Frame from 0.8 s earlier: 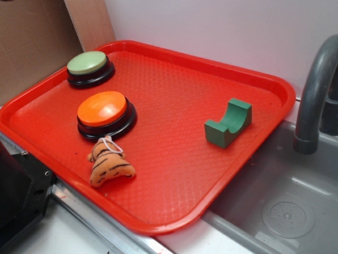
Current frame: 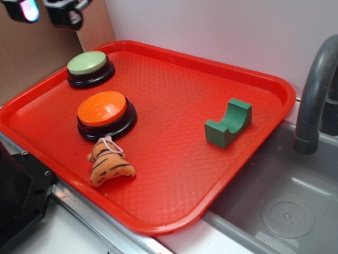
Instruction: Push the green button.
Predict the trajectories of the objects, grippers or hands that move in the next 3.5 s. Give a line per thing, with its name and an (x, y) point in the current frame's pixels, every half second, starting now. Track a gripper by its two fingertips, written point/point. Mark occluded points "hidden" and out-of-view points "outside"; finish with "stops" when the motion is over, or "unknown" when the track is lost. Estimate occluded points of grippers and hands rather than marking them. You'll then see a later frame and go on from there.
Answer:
robot's right gripper: (39, 23)/(75, 28) (67, 43)/(101, 43) (63, 57)/(95, 59) (69, 63)/(99, 64) (71, 62)/(101, 63) (64, 53)/(94, 54) (68, 46)/(99, 47) (71, 33)/(102, 33)

